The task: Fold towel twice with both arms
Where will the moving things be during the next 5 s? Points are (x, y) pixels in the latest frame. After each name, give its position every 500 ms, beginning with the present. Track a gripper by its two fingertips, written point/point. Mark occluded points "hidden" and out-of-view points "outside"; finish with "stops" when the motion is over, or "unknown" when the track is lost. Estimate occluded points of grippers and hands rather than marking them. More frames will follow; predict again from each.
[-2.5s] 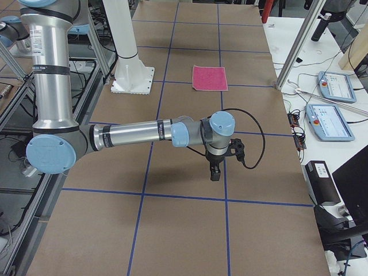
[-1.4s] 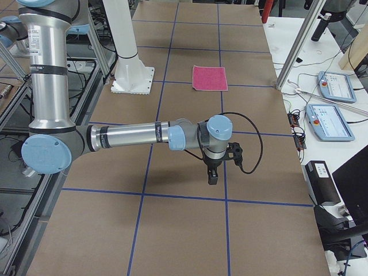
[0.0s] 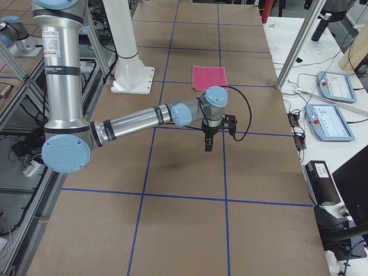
robot's right gripper: (208, 139)/(208, 155) (206, 114)/(203, 128) (202, 94)/(196, 106) (198, 84)/(191, 94) (197, 83)/(190, 93) (199, 84)/(192, 93) (199, 85)/(191, 93) (200, 85)/(192, 92) (200, 85)/(192, 91) (199, 84)/(193, 89) (196, 85)/(193, 88)

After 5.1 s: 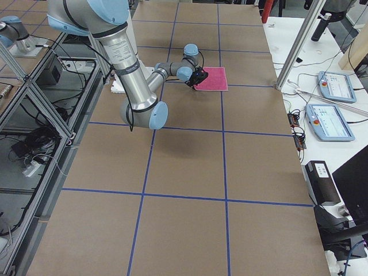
pink and grey towel: (210, 78) (210, 78) (210, 78) (210, 78) (210, 78) (209, 79) (207, 81) (205, 83) (203, 84) stops
robot's left gripper: outside outside outside outside outside outside outside/(202, 1) (202, 10)/(205, 13) (201, 24)/(206, 26) (193, 44)/(200, 45) (183, 56)/(189, 58)
robot's right gripper: (196, 85)/(193, 88) (196, 86)/(193, 88) (195, 86)/(193, 88) (195, 87)/(192, 89) (193, 87)/(193, 88) (193, 88)/(193, 88) (193, 91)/(193, 91) (189, 93)/(189, 93) (184, 90)/(184, 90) stops

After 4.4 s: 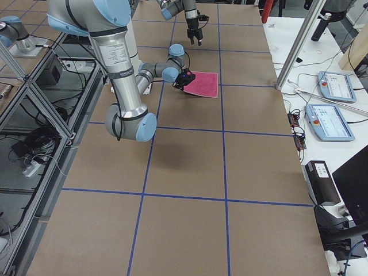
robot's left gripper: (194, 42)/(201, 43) (185, 54)/(191, 56) (181, 63)/(186, 66) (182, 67)/(186, 69) (183, 68)/(186, 70) (184, 69)/(186, 70) (184, 70)/(186, 71) (185, 70)/(186, 71) (185, 70)/(185, 70) (186, 68)/(186, 68) (196, 63)/(197, 63)
robot's right gripper: (182, 89)/(182, 89) (182, 90)/(182, 90) (182, 90)/(182, 90) (182, 90)/(182, 90) (182, 90)/(182, 90) (182, 90)/(182, 90) (182, 90)/(182, 90) (182, 90)/(182, 91) (182, 90)/(182, 90) (185, 88)/(185, 88) (195, 86)/(195, 86)

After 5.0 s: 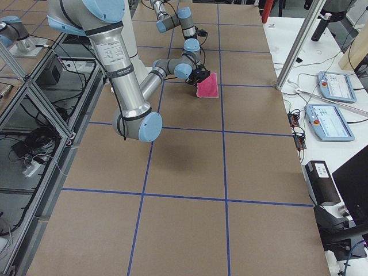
robot's left gripper: (196, 64)/(196, 64) (204, 62)/(204, 62) (208, 65)/(208, 65) (210, 66)/(210, 66) (212, 66)/(212, 66) (212, 67)/(212, 67) (212, 67)/(213, 68) (211, 64)/(218, 66) (211, 61)/(219, 63) stops
robot's right gripper: (194, 86)/(194, 86) (203, 85)/(203, 85) (206, 86)/(206, 86) (209, 87)/(209, 87) (211, 88)/(211, 88) (212, 88)/(211, 88) (214, 89)/(213, 90) (220, 83)/(212, 88) (213, 84)/(203, 90) (207, 91)/(200, 95) (207, 93)/(200, 96)

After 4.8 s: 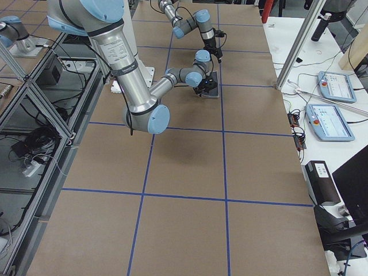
pink and grey towel: (209, 85) (209, 85) (209, 85) (203, 85) (195, 85) (192, 84) (189, 84) stops
robot's left gripper: (211, 61)/(219, 63) (211, 61)/(219, 63) (211, 61)/(219, 63) (211, 59)/(219, 60) (210, 57)/(219, 58) (210, 57)/(218, 58) (208, 56)/(216, 57) (200, 57)/(208, 59) (194, 64)/(201, 66) (195, 67)/(200, 69) (196, 68)/(200, 70)
robot's right gripper: (207, 93)/(200, 96) (204, 95)/(201, 96) (203, 94)/(203, 94) (198, 91)/(198, 92) (183, 86)/(183, 86) (175, 82)/(175, 82) (173, 80)/(171, 81) (182, 74)/(171, 79) (192, 74)/(181, 80) (196, 75)/(185, 81) (202, 77)/(192, 84)

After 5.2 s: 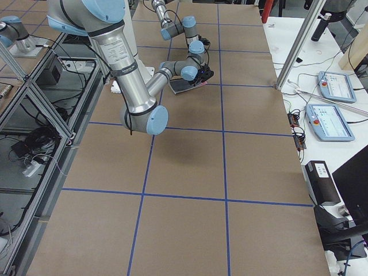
robot's left gripper: (196, 68)/(200, 70) (189, 71)/(193, 72) (177, 74)/(181, 76) (173, 76)/(177, 77) (172, 77)/(177, 79) (172, 79)/(177, 80) (171, 80)/(175, 81) (168, 81)/(172, 82) (167, 82)/(171, 83) stops
robot's right gripper: (204, 78)/(194, 85) (210, 79)/(199, 87) (213, 82)/(203, 90) stops

